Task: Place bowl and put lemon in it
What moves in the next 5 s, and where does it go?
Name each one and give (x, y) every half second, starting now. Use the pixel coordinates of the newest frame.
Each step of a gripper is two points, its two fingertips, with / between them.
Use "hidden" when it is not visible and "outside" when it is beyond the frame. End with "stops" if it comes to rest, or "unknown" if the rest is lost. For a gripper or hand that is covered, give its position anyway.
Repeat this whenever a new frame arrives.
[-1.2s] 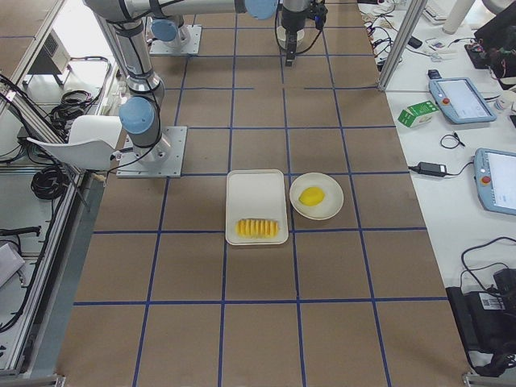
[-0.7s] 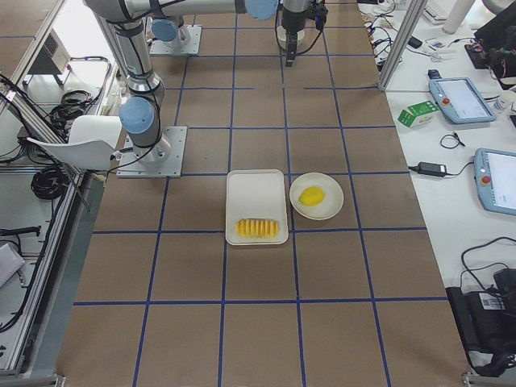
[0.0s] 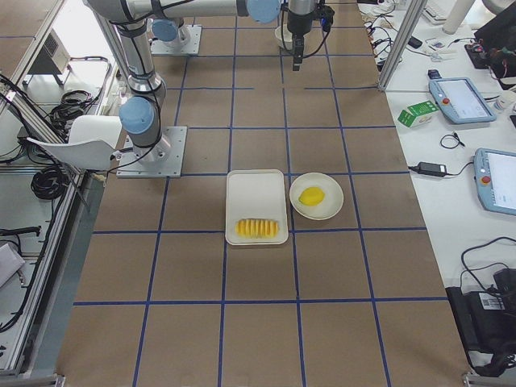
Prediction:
yellow lemon: (311, 196) (311, 196) (311, 196) (311, 196) (310, 193) (310, 166) (310, 139) (308, 119) (305, 100) (301, 83) (296, 79)
small white bowl: (289, 37) hidden hidden hidden (289, 37) hidden hidden hidden hidden (289, 77) (289, 77)
left gripper (near arm): (296, 70)/(296, 64) (318, 134)/(322, 127) (319, 161)/(322, 153) (318, 184)/(318, 175) (318, 200)/(315, 190) (318, 174)/(316, 164) (318, 147)/(316, 137) (314, 127)/(313, 118) (310, 107)/(309, 98) (306, 89)/(305, 81) (301, 85)/(300, 77)
right gripper (far arm): outside outside outside outside (288, 33)/(289, 27) (290, 37)/(291, 32) (293, 42)/(293, 38) outside outside outside outside

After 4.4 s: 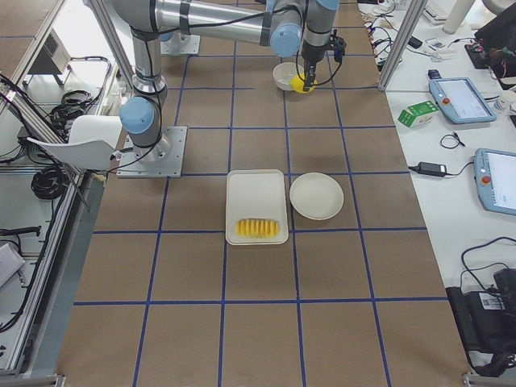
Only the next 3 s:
yellow lemon: (302, 84) (297, 80) (292, 76) (288, 73) (288, 76) stops
left gripper (near arm): (306, 90)/(306, 82) (301, 86)/(301, 78) (296, 81)/(296, 73) (292, 77)/(291, 70) (290, 75)/(290, 68) (289, 73)/(289, 67) (284, 66)/(284, 59)

